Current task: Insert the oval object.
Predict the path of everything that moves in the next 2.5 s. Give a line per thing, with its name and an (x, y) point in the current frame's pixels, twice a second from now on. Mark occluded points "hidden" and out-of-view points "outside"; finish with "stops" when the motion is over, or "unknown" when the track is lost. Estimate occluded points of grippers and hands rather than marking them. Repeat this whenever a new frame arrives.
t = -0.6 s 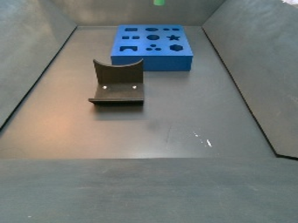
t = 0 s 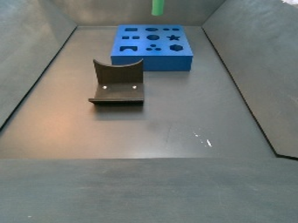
green oval peg: (158, 7) (158, 9) (159, 11) (160, 15) (157, 15) (153, 15)

